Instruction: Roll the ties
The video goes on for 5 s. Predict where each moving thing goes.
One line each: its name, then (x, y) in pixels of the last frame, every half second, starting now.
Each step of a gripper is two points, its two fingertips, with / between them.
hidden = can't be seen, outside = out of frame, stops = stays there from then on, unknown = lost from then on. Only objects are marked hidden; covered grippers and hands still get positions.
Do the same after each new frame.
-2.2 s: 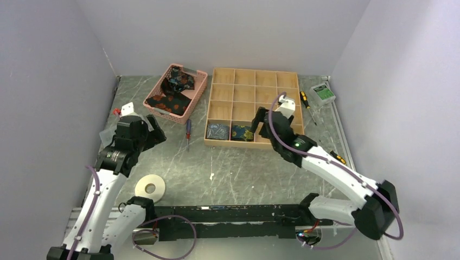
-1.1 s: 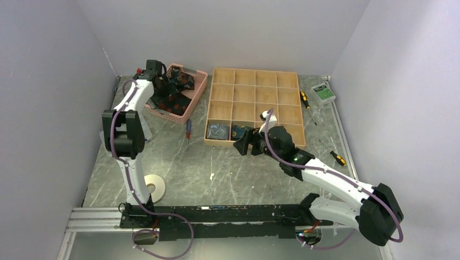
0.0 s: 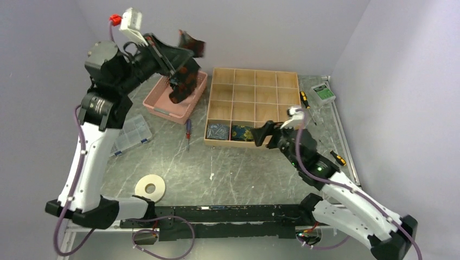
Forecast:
dark tie with orange flowers: (184, 75) (230, 151) (212, 186) (204, 187) (199, 187) (196, 186) (195, 186) (194, 185) (191, 184) stops
dark red patterned tie: (186, 73) (261, 127) (223, 158) (212, 159) (206, 159) (206, 159) (206, 159) (197, 156) (184, 151) (178, 149) (178, 149)
robot's left gripper: (193, 51)/(193, 51) (241, 100)/(241, 100) (200, 144)/(200, 144) (171, 147)/(188, 146) (173, 143)/(194, 143) (196, 155)/(214, 159) (203, 161)/(203, 161) (134, 101)/(134, 101) (102, 125)/(114, 113) (123, 136)/(139, 121) (136, 146)/(151, 132)
robot's right gripper: (252, 129)/(268, 128) (289, 118)/(306, 121) (257, 141)/(273, 138) (239, 163)/(252, 158) (232, 167)/(245, 162) (238, 168)/(252, 163) (244, 165)/(259, 160) (242, 164)/(257, 158) (238, 164)/(252, 157) (218, 194)/(230, 181) (216, 210)/(226, 194)

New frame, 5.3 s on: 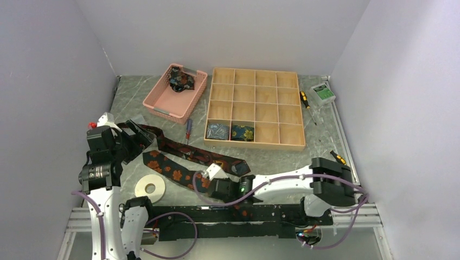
dark tie with orange flowers: (190, 183) (219, 168) (224, 169) (225, 169) (231, 164) (238, 159) (240, 140) (241, 112) (254, 96) (262, 91) (262, 94)
robot's left gripper: (139, 148)/(154, 135) (149, 142)/(161, 129) (162, 146)/(176, 136) (148, 153)/(164, 141) (143, 152)/(160, 139) (143, 152)/(160, 139) (157, 138)/(172, 128) (183, 111)/(187, 115) (220, 121)/(219, 139) (256, 132)/(249, 154) (249, 125)/(246, 151)
robot's right gripper: (226, 196)/(228, 194) (255, 168)/(259, 167) (242, 174)/(257, 168) (217, 184)/(226, 169) (217, 171)/(221, 163) (222, 156)/(222, 156) (242, 134)/(242, 134) (257, 84)/(257, 84) (279, 73)/(278, 72) stops

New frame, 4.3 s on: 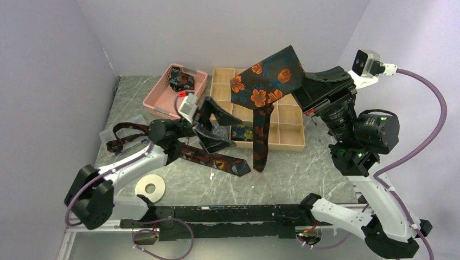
dark tie with orange flowers: (264, 90) (258, 93) (267, 95) (262, 93) (261, 93) (265, 109) (262, 150) (258, 169) (252, 169) (248, 169) (246, 169)
robot's left gripper: (242, 123)/(236, 143) (256, 126)/(251, 151) (238, 128)/(236, 157) (250, 122)/(251, 146) (253, 124)/(253, 136) (236, 144)/(236, 144) (244, 175)/(244, 175) (236, 182)/(236, 182) (222, 177)/(229, 182) (204, 162)/(222, 168) (181, 183)/(202, 184)
robot's right gripper: (282, 71)/(281, 70) (278, 69)/(278, 69) (286, 72)/(286, 72) (271, 68)/(271, 68) (276, 71)/(275, 70) (305, 91)/(305, 91) (322, 133)/(329, 141) (306, 137)/(321, 147) (278, 152)/(290, 158) (271, 155)/(285, 159) (258, 160)/(269, 160)

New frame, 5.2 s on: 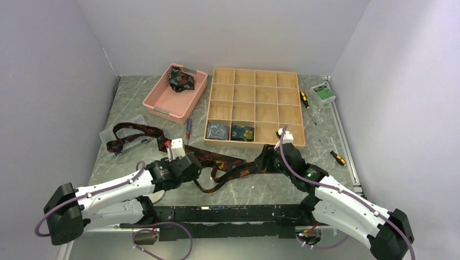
dark tie with orange flowers: (246, 169) (244, 169) (242, 171) (242, 174) (243, 177) (247, 177) (248, 177) stops
robot's left gripper: (178, 174)/(195, 171) (190, 174)/(190, 174) (197, 168)/(197, 168) (186, 169)/(186, 169) (182, 176)/(182, 176) (182, 172)/(186, 169) (173, 168)/(190, 157) (178, 155)/(197, 152) (201, 163)/(219, 163) (216, 170)/(230, 170) (217, 172)/(231, 173)
robot's right gripper: (256, 160)/(266, 160) (249, 161)/(258, 160) (233, 161)/(240, 159) (241, 174)/(247, 172) (244, 171)/(256, 170) (260, 149)/(277, 152) (274, 148)/(290, 154) (272, 147)/(289, 153) (265, 164)/(282, 165) (274, 169)/(283, 169) (291, 158)/(292, 158)

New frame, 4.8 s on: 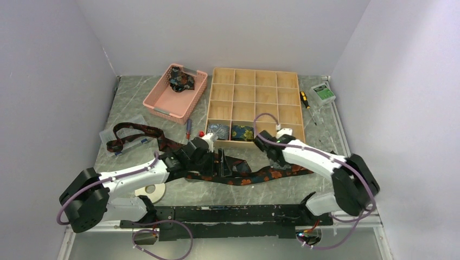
dark tie with orange flowers: (252, 177) (252, 177) (252, 177) (254, 175) (254, 174) (256, 173) (259, 171) (260, 170) (263, 170) stops
robot's left gripper: (217, 172)/(231, 173) (216, 173)/(229, 174) (221, 178)/(228, 178) (224, 181)/(226, 181) (225, 179)/(225, 179) (225, 178)/(225, 178) (225, 178)/(225, 178) (222, 177)/(222, 177) (222, 175)/(222, 175) (219, 174)/(219, 174) (211, 173)/(217, 172)
robot's right gripper: (284, 165)/(284, 165) (302, 149)/(312, 154) (274, 166)/(288, 168) (281, 167)/(286, 168) (287, 161)/(289, 162) (277, 164)/(289, 165) (284, 163)/(287, 163) (288, 162)/(291, 163) (302, 160)/(302, 160) (331, 151)/(336, 159) (276, 129)/(292, 135)

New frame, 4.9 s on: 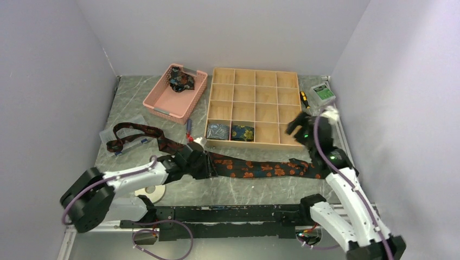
dark tie with orange flowers: (266, 169) (266, 169) (263, 169) (262, 169) (258, 167) stops
robot's left gripper: (213, 175)/(217, 174) (185, 175)/(193, 172) (184, 178)/(191, 175) (185, 176)/(191, 174) (185, 174)/(191, 171) (184, 169)/(190, 167) (180, 165)/(187, 162) (187, 163)/(188, 163) (176, 173)/(176, 173) stops
robot's right gripper: (289, 125)/(304, 133) (238, 162)/(253, 160) (238, 174)/(252, 168) (242, 177)/(250, 174) (248, 170)/(248, 170) (248, 163)/(250, 163) (250, 157)/(259, 155) (254, 168)/(259, 167) (271, 157)/(280, 159) (294, 160)/(302, 166) (305, 148)/(313, 157)

